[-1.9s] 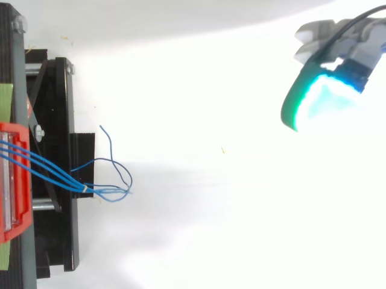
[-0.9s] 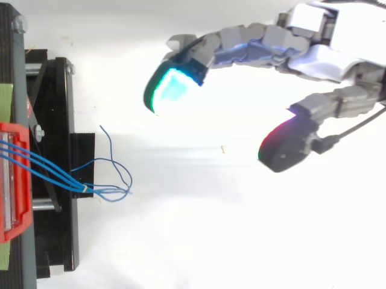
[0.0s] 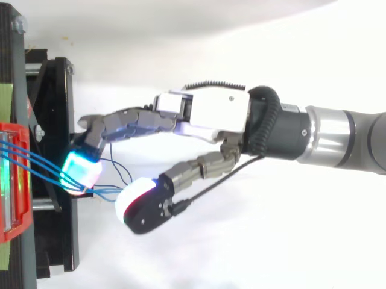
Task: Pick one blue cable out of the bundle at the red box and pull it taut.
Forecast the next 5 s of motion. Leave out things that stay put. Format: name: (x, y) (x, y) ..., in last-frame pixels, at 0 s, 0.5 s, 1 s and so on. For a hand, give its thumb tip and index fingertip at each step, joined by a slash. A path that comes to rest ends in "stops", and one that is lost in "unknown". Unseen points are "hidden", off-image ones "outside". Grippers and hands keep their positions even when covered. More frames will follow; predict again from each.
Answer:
blue cable: (84, 181) (84, 181) (86, 182) (86, 185) (88, 184) (91, 184) (96, 175) (101, 166) (104, 165) (108, 164) (110, 164)
blue cable: (78, 184) (78, 184) (81, 183) (82, 187) (83, 186) (87, 187) (92, 179) (98, 170) (101, 169) (106, 168) (107, 167)
blue cable: (72, 185) (72, 185) (76, 186) (76, 189) (78, 188) (81, 190) (87, 182) (93, 174) (96, 174) (101, 173) (102, 173)
five-fingered robot hand: (127, 225)/(75, 191) (123, 234)/(79, 203) (116, 232)/(84, 207) (103, 230)/(80, 214) (95, 223)/(76, 211) (97, 225)/(79, 213) (104, 217)/(89, 207) (110, 208)/(98, 198) (111, 208)/(101, 197) (124, 218)/(109, 197) (123, 220)/(113, 198)

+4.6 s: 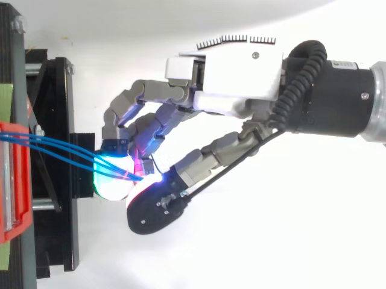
blue cable: (109, 164) (110, 164) (112, 164) (111, 164) (113, 165) (116, 165) (113, 166) (113, 166) (112, 159) (114, 157) (116, 160)
blue cable: (102, 173) (103, 173) (104, 175) (104, 174) (106, 176) (107, 179) (106, 179) (107, 181) (106, 173) (108, 172) (110, 175)
five-fingered robot hand: (130, 223)/(113, 197) (121, 219)/(113, 198) (118, 216)/(114, 199) (113, 211)/(114, 199) (108, 209)/(113, 201) (112, 219)/(114, 202) (120, 231)/(113, 204) (111, 221)/(113, 204) (100, 194)/(112, 195) (98, 191)/(109, 192) (104, 212)/(105, 195)

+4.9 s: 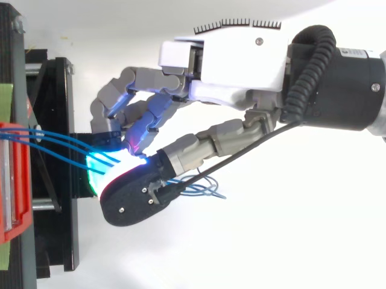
blue cable: (116, 160) (115, 160) (113, 158) (112, 158) (113, 158) (113, 158) (111, 156) (112, 155) (112, 152) (112, 149) (110, 146)
blue cable: (113, 166) (111, 165) (110, 165) (109, 165) (109, 164) (109, 164) (105, 163) (106, 163) (102, 166) (99, 171) (98, 176)
blue cable: (110, 175) (108, 175) (107, 177) (104, 183) (106, 182) (93, 191) (75, 174) (74, 172) stops
five-fingered robot hand: (105, 213)/(105, 195) (100, 209)/(104, 194) (107, 213)/(106, 194) (122, 232)/(106, 194) (104, 210)/(104, 194) (124, 228)/(106, 194) (107, 212)/(104, 194) (92, 187)/(104, 192) (109, 207)/(105, 189) (117, 214)/(105, 186) (111, 200)/(105, 183)

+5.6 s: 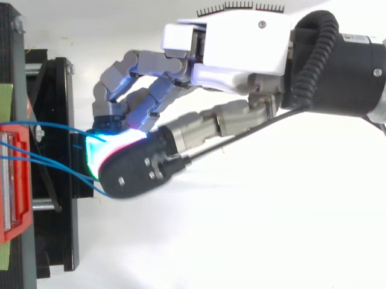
blue cable: (108, 142) (109, 134) (109, 129) (111, 126) (112, 117) (113, 108) (114, 103) (115, 101) (116, 95) (117, 84) (117, 81)
blue cable: (97, 183) (97, 183) (94, 178) (95, 177) (97, 176) (100, 174) (101, 172) (100, 171) (76, 183) (86, 180) (84, 184)
five-fingered robot hand: (103, 184)/(105, 179) (88, 156)/(106, 174) (96, 164)/(106, 166) (106, 173)/(107, 161) (107, 166)/(107, 152) (109, 159)/(107, 143) (107, 156)/(104, 138) (103, 156)/(100, 136) (100, 153)/(95, 130) (103, 140)/(98, 116) (103, 136)/(98, 112)

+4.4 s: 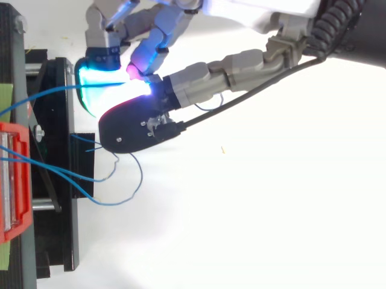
blue cable: (117, 84) (117, 81) (116, 82) (124, 69) (125, 64) (128, 66) (129, 73) (130, 80) (128, 83) (127, 85) (128, 90)
blue cable: (71, 165) (69, 173) (70, 168) stops
five-fingered robot hand: (103, 141)/(98, 117) (103, 136)/(98, 112) (104, 137)/(98, 113) (114, 129)/(103, 97) (120, 125)/(106, 89) (129, 121)/(116, 88) (133, 123)/(122, 93) (136, 126)/(126, 99) (129, 115)/(126, 100) (123, 108)/(125, 101) (123, 114)/(126, 106)

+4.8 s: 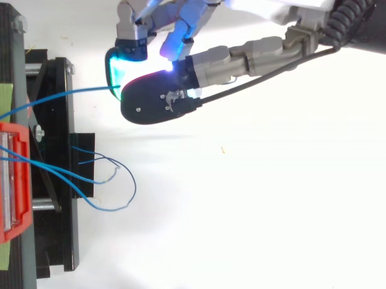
blue cable: (128, 87) (128, 95) (128, 100) (128, 102) (128, 102) (127, 103) (127, 102) (129, 116) (130, 126) (128, 128) (125, 131)
blue cable: (83, 184) (83, 184) (83, 184) (83, 184) (83, 184) (83, 184) (83, 184) (83, 186) (84, 188) (84, 187) (81, 193)
blue cable: (70, 169) (70, 169) (70, 169) (70, 169) (70, 169) (70, 169) (70, 169) (70, 171) (70, 173) (70, 175) (69, 179)
five-fingered robot hand: (124, 111)/(125, 102) (123, 118)/(126, 111) (124, 124)/(126, 118) (125, 127)/(126, 119) (131, 135)/(127, 120) (131, 137)/(127, 120) (130, 134)/(128, 120) (147, 144)/(147, 136) (160, 151)/(160, 148) (164, 149)/(164, 150) (168, 152)/(160, 154)

